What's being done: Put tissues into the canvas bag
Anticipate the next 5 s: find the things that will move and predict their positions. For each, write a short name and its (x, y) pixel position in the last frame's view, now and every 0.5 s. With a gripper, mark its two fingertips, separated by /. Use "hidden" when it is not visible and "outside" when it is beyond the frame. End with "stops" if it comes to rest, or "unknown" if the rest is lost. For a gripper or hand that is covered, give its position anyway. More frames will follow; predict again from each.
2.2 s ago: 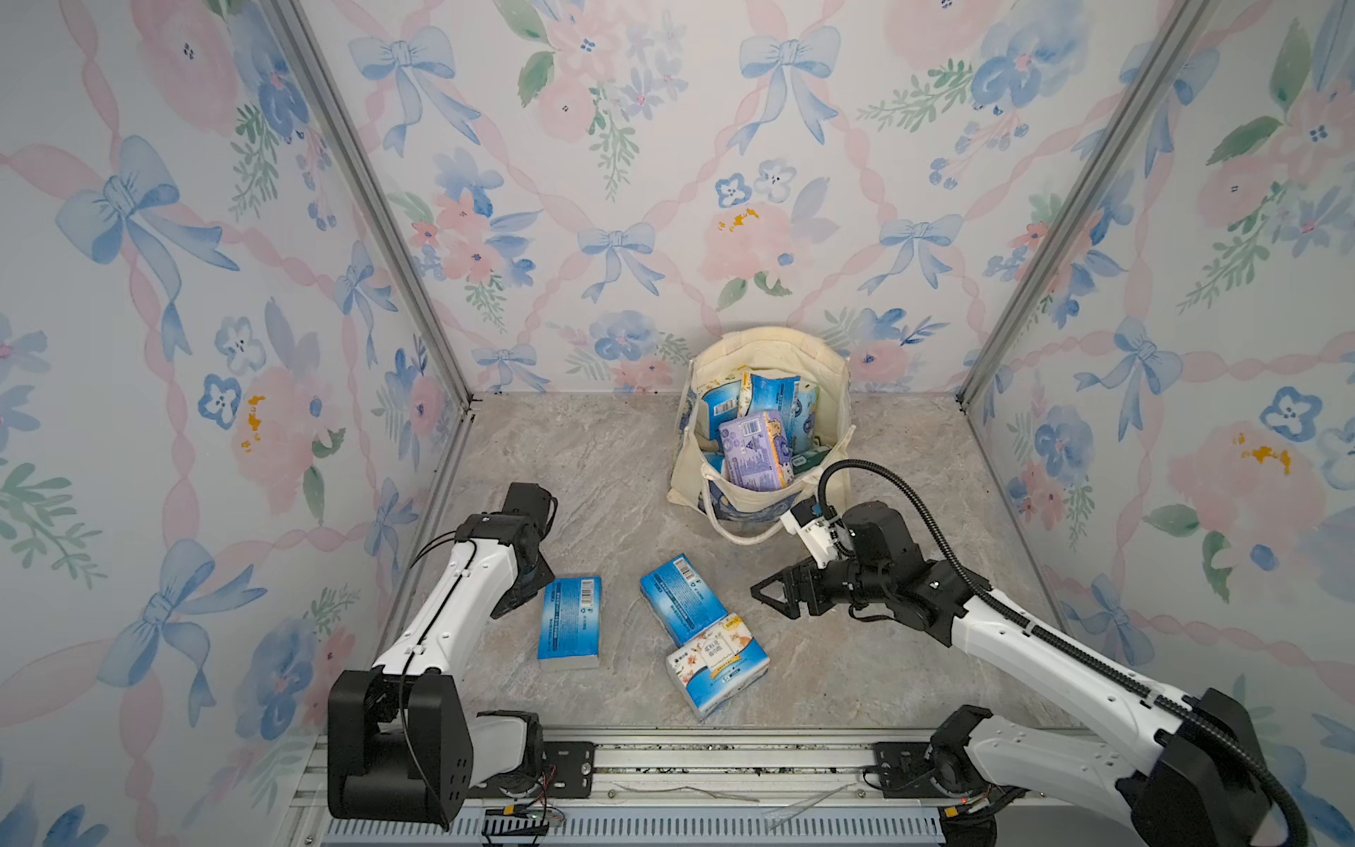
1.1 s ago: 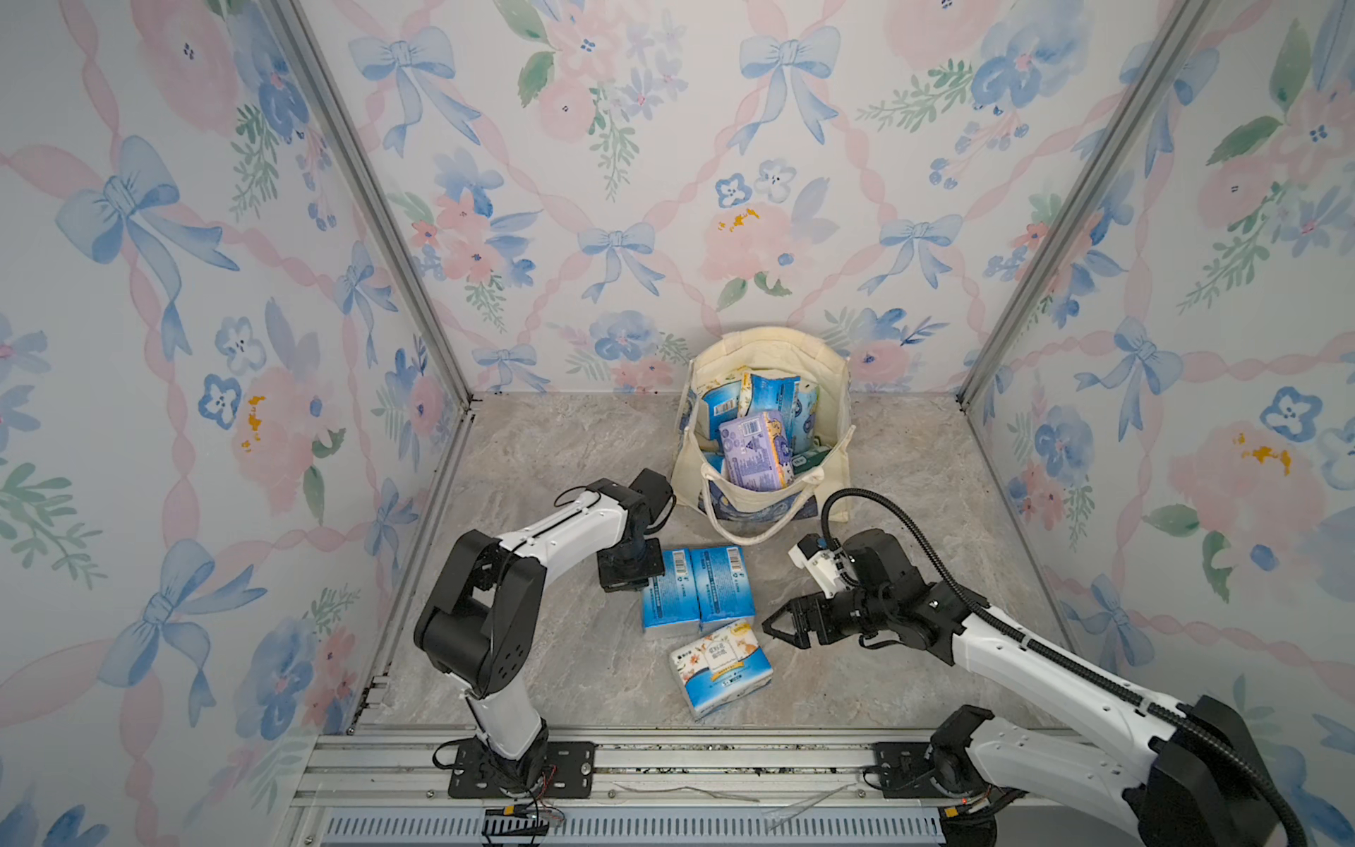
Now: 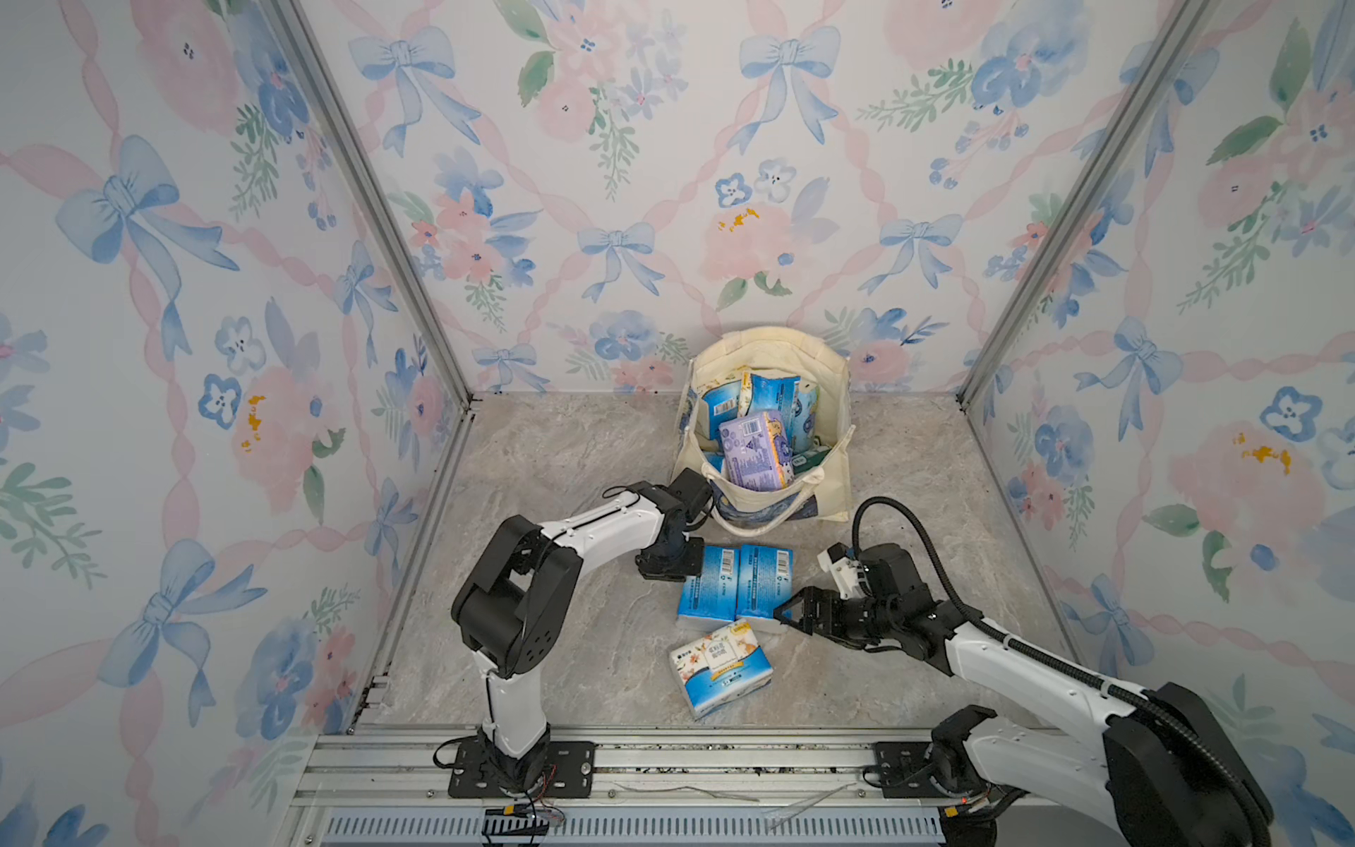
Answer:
blue tissue pack: (764, 584) (764, 584) (764, 584) (766, 584) (761, 584) (758, 583) (757, 582) (753, 581) (760, 582) (836, 539) (912, 495)
robot's left gripper: (682, 579)/(682, 579) (674, 559)/(674, 559) (753, 567)/(753, 567) (765, 577)/(765, 577) (757, 572)/(757, 572) (752, 571)/(752, 571) (746, 569)/(746, 569) (744, 565)/(744, 565) (750, 569)/(750, 569) (759, 569)/(761, 569) (744, 503)/(748, 505)
robot's right gripper: (776, 610)/(808, 620) (781, 602)/(811, 615) (783, 602)/(810, 617) (778, 598)/(803, 613) (757, 595)/(778, 609) (756, 594)/(777, 608) (750, 597)/(771, 610) (746, 588)/(760, 603) (760, 595)/(769, 603) (826, 594)/(838, 602) (901, 522)/(924, 526)

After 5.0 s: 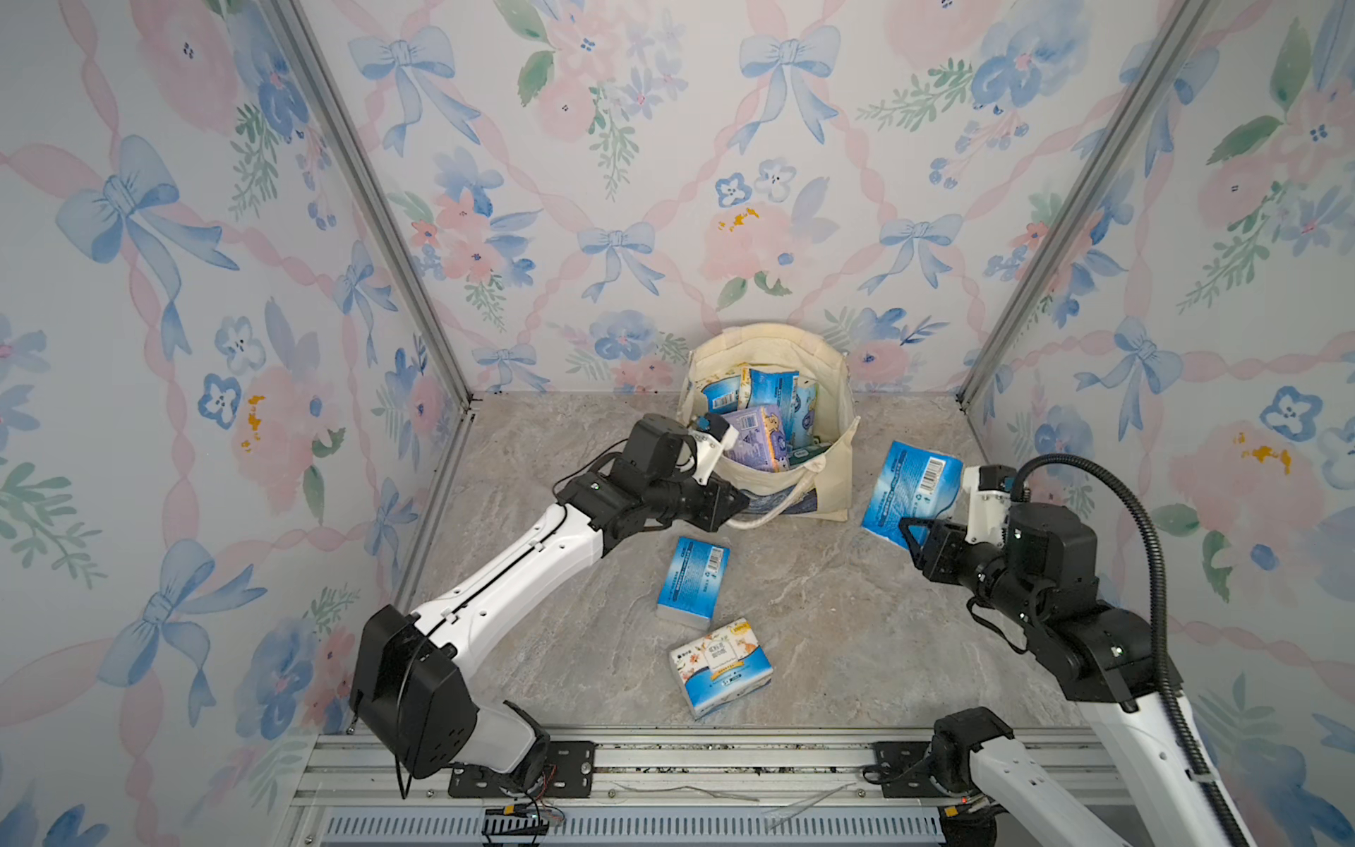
blue tissue pack: (694, 580) (694, 580) (694, 580) (694, 580) (694, 580) (694, 580) (694, 580) (694, 580) (700, 580) (725, 584) (753, 589)
blue tissue pack: (912, 495) (853, 374) (816, 366) (809, 402) (806, 418) stops
white, orange and blue tissue pack: (722, 667) (722, 667) (722, 667) (722, 667) (722, 667) (722, 667) (722, 667) (722, 667) (724, 667) (741, 675) (758, 675)
robot's left gripper: (744, 503)/(748, 505) (669, 382)/(691, 382) (674, 380)/(695, 381) (680, 376)/(700, 378) (679, 376)/(698, 378) (665, 369)/(678, 370) (643, 471)/(655, 472) (675, 597)/(682, 598) (662, 653)/(667, 654) (706, 667)/(709, 668) (723, 667)/(725, 667)
robot's right gripper: (901, 523)/(924, 526) (840, 379)/(864, 376) (812, 393)/(837, 387) (814, 399)/(839, 389) (800, 410)/(843, 391) (801, 391)/(856, 373) (783, 547)/(815, 524) (773, 664)/(801, 657) (756, 704)/(783, 694) (745, 700)/(777, 693) (754, 641)/(782, 644)

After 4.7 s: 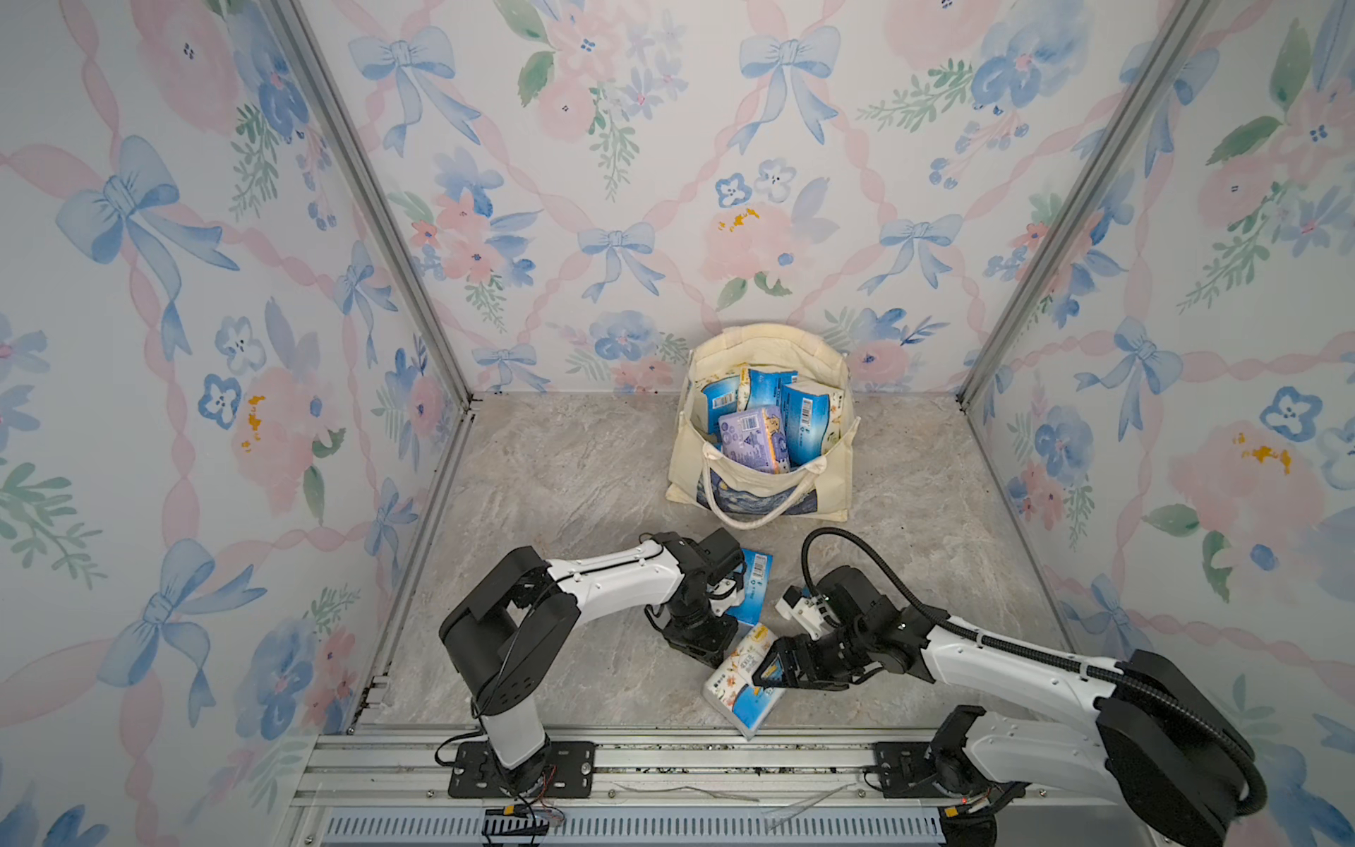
white, orange and blue tissue pack: (752, 680) (762, 671) (764, 663) (766, 663) (766, 663) (762, 664) (760, 665) (760, 665) (767, 656) (769, 625) (752, 456)
robot's left gripper: (718, 668)/(720, 669) (723, 662)/(725, 663) (699, 633)/(700, 633) (724, 630)/(726, 630) (743, 642)/(744, 642) (737, 648)/(738, 648) (735, 649)/(735, 649) (734, 648)/(735, 648) (728, 625)/(741, 627) (676, 508)/(689, 510) (657, 459)/(671, 460)
robot's right gripper: (754, 676)/(786, 678) (752, 627)/(779, 630) (778, 611)/(806, 611) (787, 657)/(813, 662) (784, 673)/(810, 680) (781, 686)/(809, 698) (767, 669)/(791, 683) (758, 665)/(775, 675) (771, 658)/(785, 662) (778, 640)/(789, 637) (753, 439)/(769, 425)

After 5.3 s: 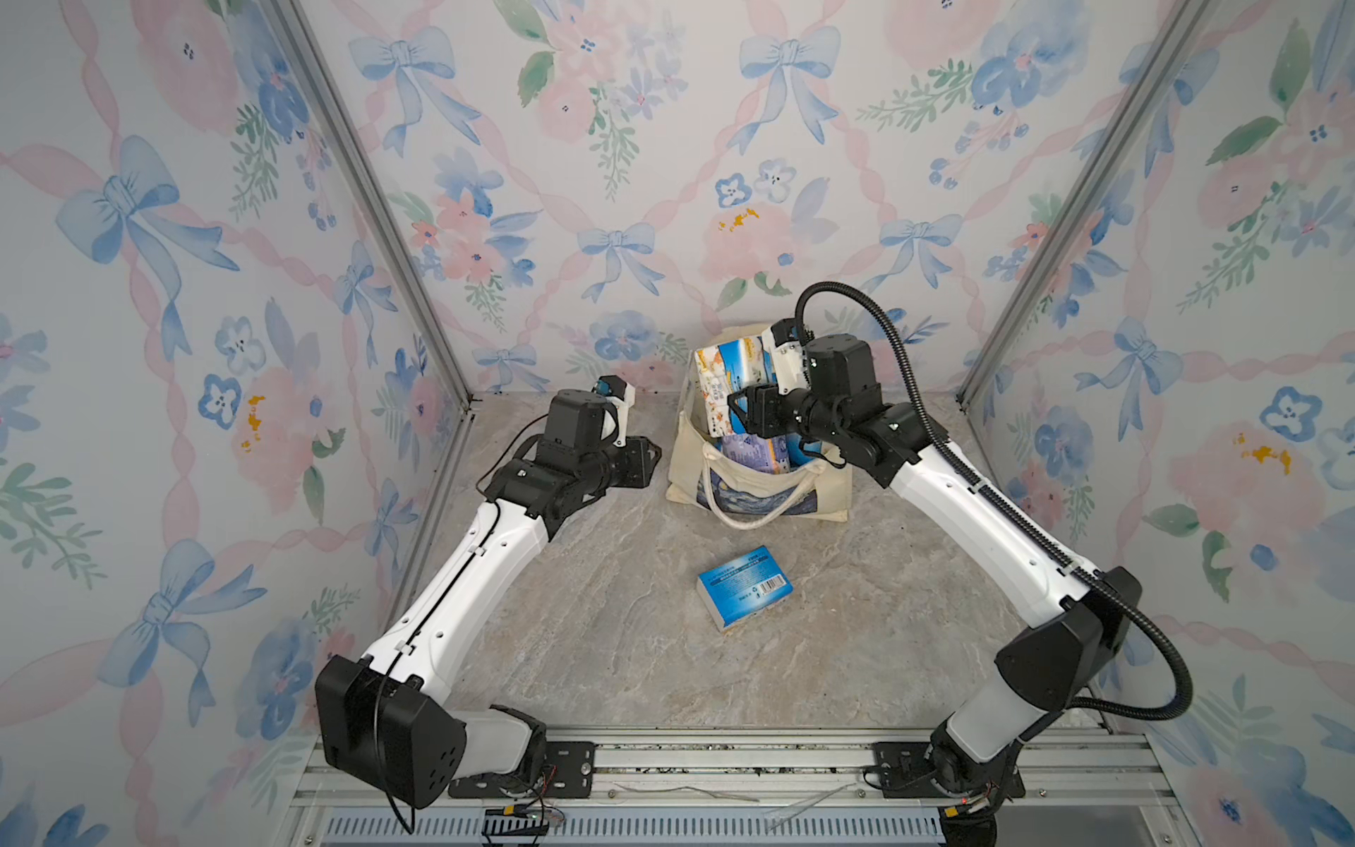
robot's left gripper: (645, 453)/(661, 453) (642, 455)/(658, 455) (639, 455)/(655, 455) (646, 447)/(661, 447) (647, 445)/(662, 445) (651, 446)/(666, 446) (649, 446)/(664, 446) (658, 469)/(667, 469) (684, 539)/(689, 539) (685, 568)/(691, 568) (704, 585)/(710, 585)
robot's right gripper: (732, 397)/(760, 390) (725, 376)/(755, 373) (704, 397)/(734, 393) (722, 406)/(751, 402) (719, 396)/(748, 392) (699, 412)/(734, 407) (710, 409)/(752, 404) (772, 416)/(809, 414) (834, 541)/(869, 541) (803, 627)/(829, 647) (787, 620)/(813, 643)

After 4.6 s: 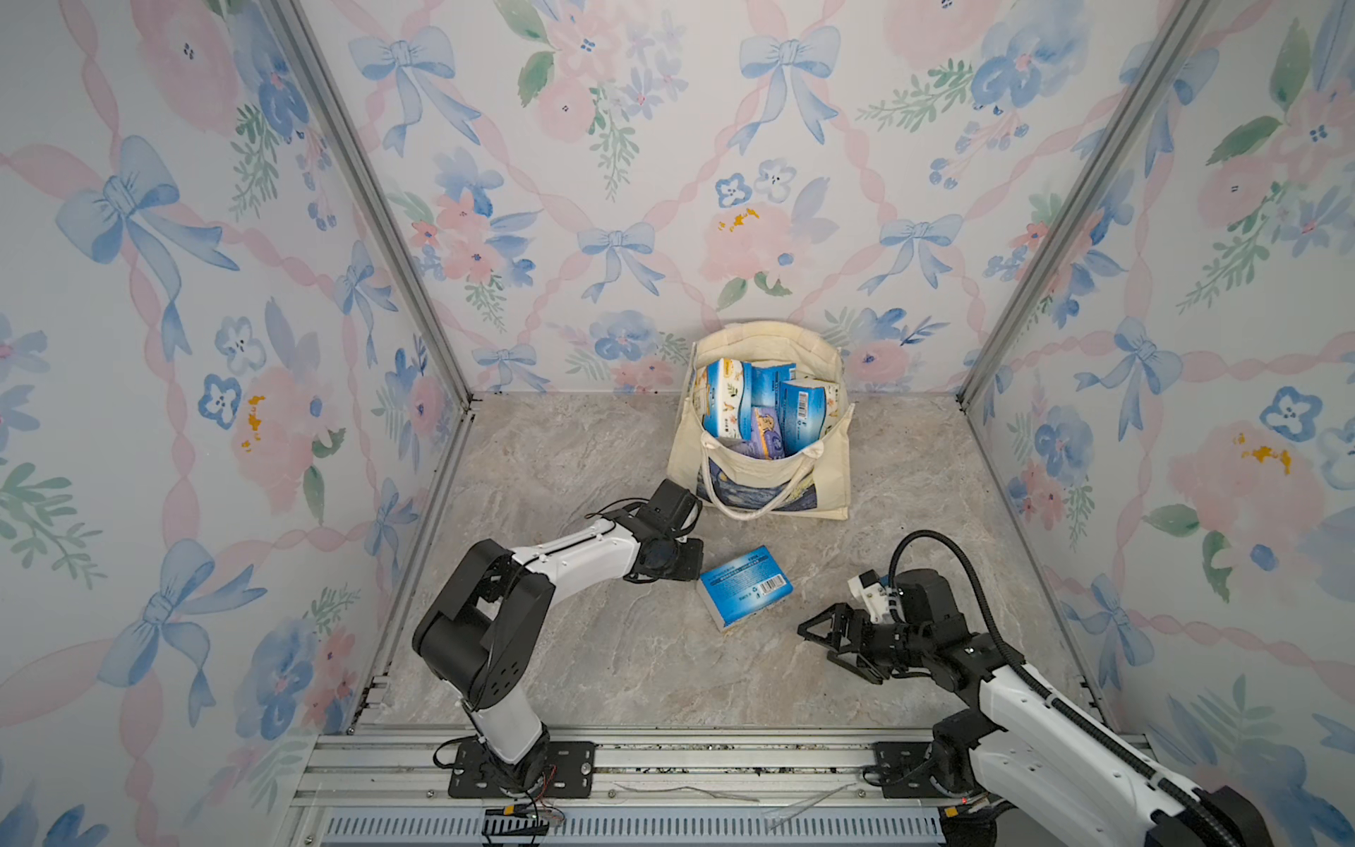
robot's left gripper: (689, 568)/(695, 569) (704, 596)/(710, 596) (729, 616)/(735, 616) (721, 574)/(727, 574) (746, 582)/(751, 583) (752, 586)/(757, 586) (751, 588)/(755, 588) (738, 585)/(743, 585) (736, 584)/(739, 584) (761, 579)/(765, 579) (750, 580)/(753, 580)
robot's right gripper: (801, 627)/(826, 648) (782, 618)/(807, 639) (771, 613)/(794, 631) (775, 612)/(798, 629) (777, 609)/(800, 626) (776, 609)/(799, 625) (775, 607)/(798, 623) stops

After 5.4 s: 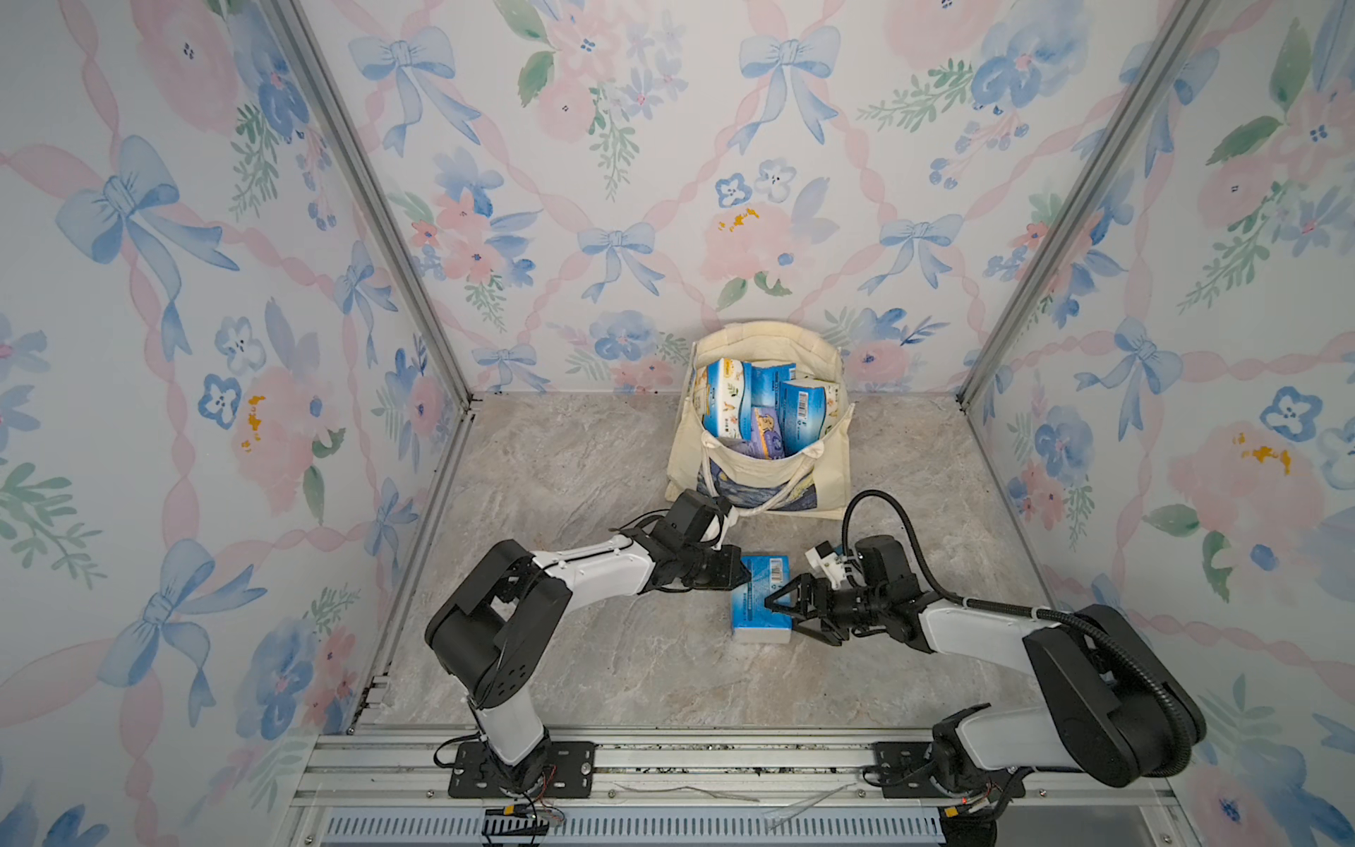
blue tissue pack: (762, 597) (760, 596) (759, 595) (776, 587) (846, 547) (854, 433) (810, 359) (781, 368) (778, 382) (777, 394) (775, 400)
robot's left gripper: (745, 579)/(748, 579) (747, 580)/(750, 580) (746, 578)/(749, 578) (729, 578)/(739, 577) (669, 539)/(686, 537) (640, 475)/(659, 474) (646, 449)/(667, 448) stops
robot's right gripper: (767, 601)/(788, 619) (762, 596)/(781, 614) (757, 593)/(768, 607) (764, 597)/(774, 606) (824, 576)/(842, 580) (888, 441)/(918, 438) (789, 355)/(819, 349) (772, 380)/(802, 372) (770, 386)/(800, 377) (765, 397)/(795, 384) (764, 403)/(794, 391)

